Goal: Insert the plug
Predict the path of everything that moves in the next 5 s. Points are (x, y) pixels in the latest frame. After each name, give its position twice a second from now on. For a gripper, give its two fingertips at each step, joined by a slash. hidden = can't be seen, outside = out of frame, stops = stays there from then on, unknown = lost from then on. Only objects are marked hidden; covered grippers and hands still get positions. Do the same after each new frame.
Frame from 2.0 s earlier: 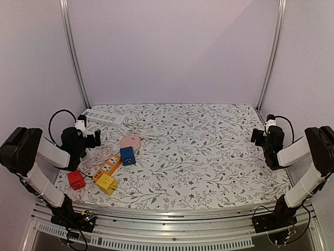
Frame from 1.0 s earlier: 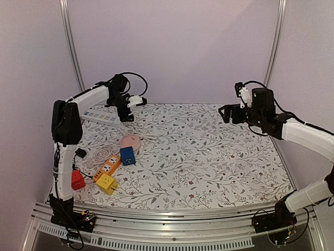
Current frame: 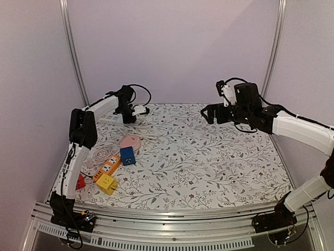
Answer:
white power strip: (105, 119) (148, 129) (191, 155) (188, 149) (188, 149) (190, 150) (199, 162) stops
robot's left gripper: (134, 120)/(134, 122) (180, 130)/(180, 132) (217, 156)/(217, 172) (170, 128)/(170, 150) (103, 122)/(113, 132) (99, 128)/(110, 135) (99, 128)/(109, 135) (101, 140)/(112, 148) (119, 143)/(123, 157) (121, 149)/(124, 163) (123, 151)/(124, 161)
robot's right gripper: (201, 112)/(219, 109) (226, 105)/(246, 110) (239, 112)/(258, 118) (206, 125)/(224, 125) (183, 146)/(198, 140) (184, 154)/(199, 145) (200, 168)/(204, 156) (204, 172)/(200, 157) (196, 163)/(193, 143) (189, 155)/(192, 134) (187, 152)/(191, 132)

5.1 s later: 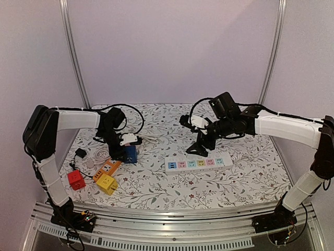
blue cube plug adapter: (129, 154) (131, 145) (125, 130) (132, 136) (141, 144) (152, 144) (167, 146) (178, 155) (183, 158) stops
robot's left gripper: (123, 151)/(125, 160) (124, 143)/(126, 154) (109, 110)/(108, 126) (139, 136)/(132, 146) (140, 132)/(135, 141) (139, 135)/(134, 144) (116, 124)/(120, 150) (86, 135)/(104, 149) (86, 143)/(104, 151) stops
robot's right gripper: (187, 152)/(191, 132) (190, 129)/(200, 118) (185, 103)/(198, 105) (149, 134)/(163, 128) (139, 150)/(151, 141) (138, 149)/(145, 142) (166, 149)/(170, 140) (184, 163)/(180, 151) stops

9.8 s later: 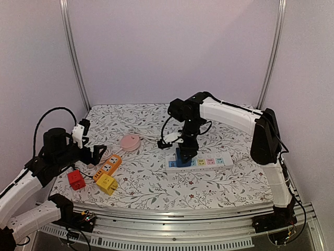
yellow cube plug adapter: (107, 184) (107, 184) (107, 184) (107, 184) (107, 184) (107, 184) (107, 184) (117, 162) (133, 120) (138, 110) (145, 112)
robot's left gripper: (89, 139)/(106, 147) (107, 133)/(120, 146) (150, 149)/(157, 164) (138, 138)/(146, 157) (123, 136)/(128, 159) (114, 178)/(100, 197) (114, 178)/(102, 195) (118, 170)/(113, 183) (131, 103)/(135, 109) (136, 103)/(137, 110) (134, 102)/(135, 116)
robot's right gripper: (184, 162)/(182, 152) (183, 162)/(182, 153) (183, 162)/(182, 153) (182, 166)/(181, 156) (176, 169)/(178, 152) (174, 161)/(175, 143) (175, 161)/(178, 141) (175, 158)/(180, 139) (160, 116)/(171, 95) (140, 115)/(146, 102) (138, 117)/(139, 109)

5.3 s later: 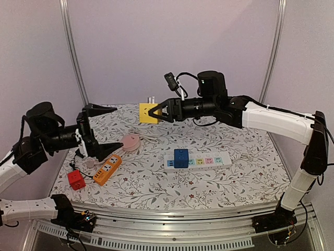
yellow cube plug adapter: (150, 113) (150, 117) (147, 118) (144, 117) (142, 121) (141, 126) (138, 124) (139, 124) (140, 125) (139, 124) (144, 126)
robot's left gripper: (119, 109)/(124, 143) (141, 120)/(141, 136) (133, 118)/(132, 132) (136, 111)/(137, 124) (139, 113)/(140, 121) (138, 120)/(139, 130) (132, 118)/(135, 134) (130, 116)/(137, 132) (134, 121)/(141, 138) (130, 120)/(138, 136) (128, 115)/(140, 144)
robot's right gripper: (149, 114)/(155, 113) (148, 113)/(154, 117) (147, 117)/(151, 122) (145, 115)/(149, 121) (143, 118)/(146, 124) (143, 119)/(156, 123) (143, 128)/(165, 116) (137, 133)/(158, 120) (131, 133)/(152, 120) (130, 129)/(144, 121) (135, 131)/(148, 123)

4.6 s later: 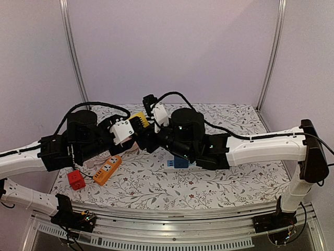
yellow cube plug adapter: (139, 123) (156, 126) (195, 129) (202, 153) (202, 153) (201, 155) stops
robot's left gripper: (131, 119)/(138, 136) (127, 115)/(139, 145) (123, 132)/(133, 161) (96, 141)/(113, 151) (95, 140)/(111, 148) (95, 139)/(112, 147) (95, 139)/(112, 148) (96, 139)/(112, 148) (95, 127)/(111, 141) (78, 148)/(80, 167) (67, 164)/(81, 173)
robot's right gripper: (130, 129)/(144, 121) (141, 132)/(153, 125) (197, 131)/(201, 122) (205, 157)/(201, 148) (204, 156)/(200, 147) (204, 158)/(200, 149) (204, 162)/(201, 153) (203, 162)/(201, 152) (199, 160)/(198, 144) (196, 143)/(199, 124) (192, 137)/(203, 124)

